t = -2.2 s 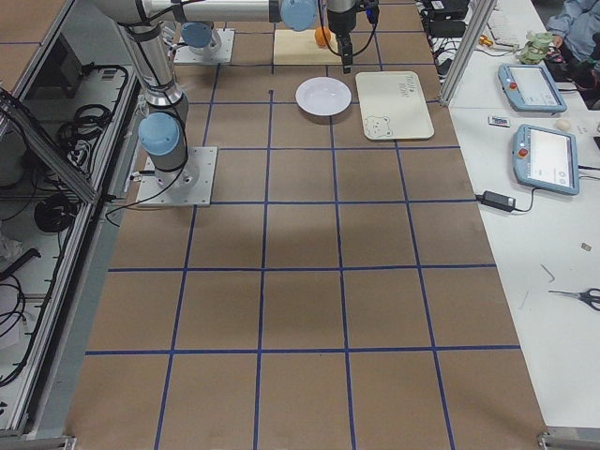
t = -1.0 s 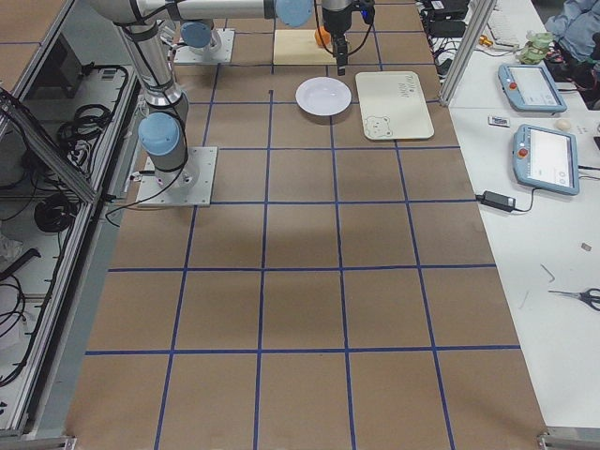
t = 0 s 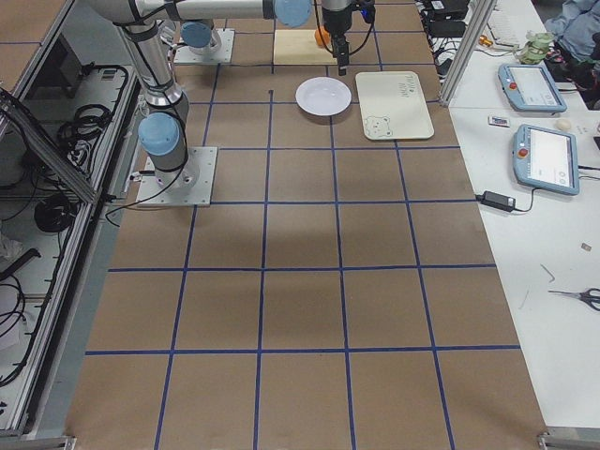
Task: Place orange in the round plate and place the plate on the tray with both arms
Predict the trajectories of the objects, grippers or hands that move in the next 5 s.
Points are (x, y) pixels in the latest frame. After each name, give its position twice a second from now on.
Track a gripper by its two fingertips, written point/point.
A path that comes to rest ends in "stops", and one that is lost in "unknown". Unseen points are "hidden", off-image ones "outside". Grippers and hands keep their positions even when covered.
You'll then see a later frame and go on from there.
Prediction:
robot's left gripper: outside outside outside outside outside/(329, 4) (319, 10)/(326, 21) (320, 21)/(329, 32) (320, 27)/(328, 38) (320, 29)/(327, 39) (324, 28)/(331, 36) (334, 43)/(344, 49)

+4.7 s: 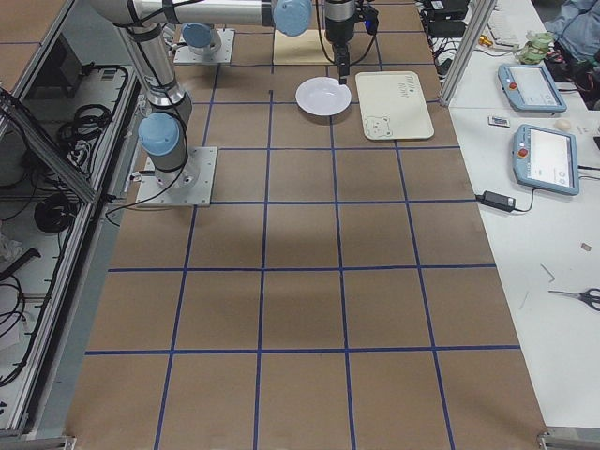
orange: hidden hidden (323, 75) (324, 87) (324, 94) (324, 94) (324, 94) (324, 94) hidden hidden hidden
robot's left gripper: (329, 30)/(337, 38) (331, 53)/(341, 59) (318, 71)/(328, 78) (319, 81)/(329, 88) (328, 64)/(339, 74) (337, 17)/(346, 31) outside/(348, 7) outside/(343, 1) outside outside outside/(321, 1)
robot's right gripper: (339, 65)/(343, 84) (339, 65)/(343, 84) (339, 66)/(343, 84) (339, 66)/(343, 84) (339, 66)/(343, 84) (339, 66)/(343, 84) (344, 64)/(346, 85) (349, 73)/(347, 96) (340, 88)/(338, 109) (333, 97)/(331, 118) (331, 102)/(329, 123)

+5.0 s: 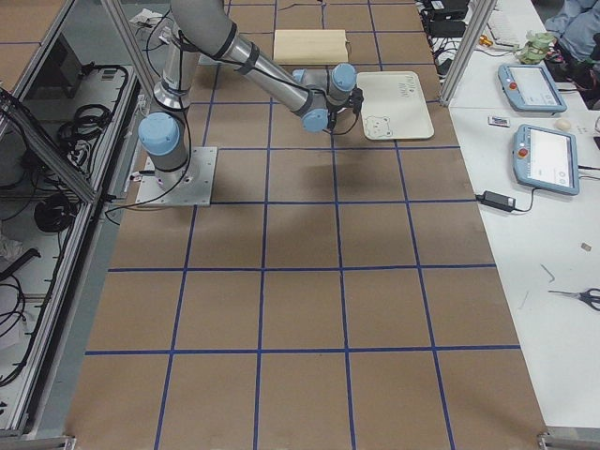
white round plate: (323, 96) (323, 96) (323, 95) (323, 93) (337, 87) (356, 87) (378, 93) (387, 95) stops
robot's right gripper: (331, 102)/(329, 123) (330, 105)/(329, 124) (328, 106)/(327, 118) (325, 108)/(325, 110) (338, 96)/(337, 98) (370, 89)/(370, 91) (389, 101)/(389, 103) (389, 107)/(389, 111) (394, 90)/(392, 110) (368, 71)/(371, 92) (342, 58)/(347, 78)

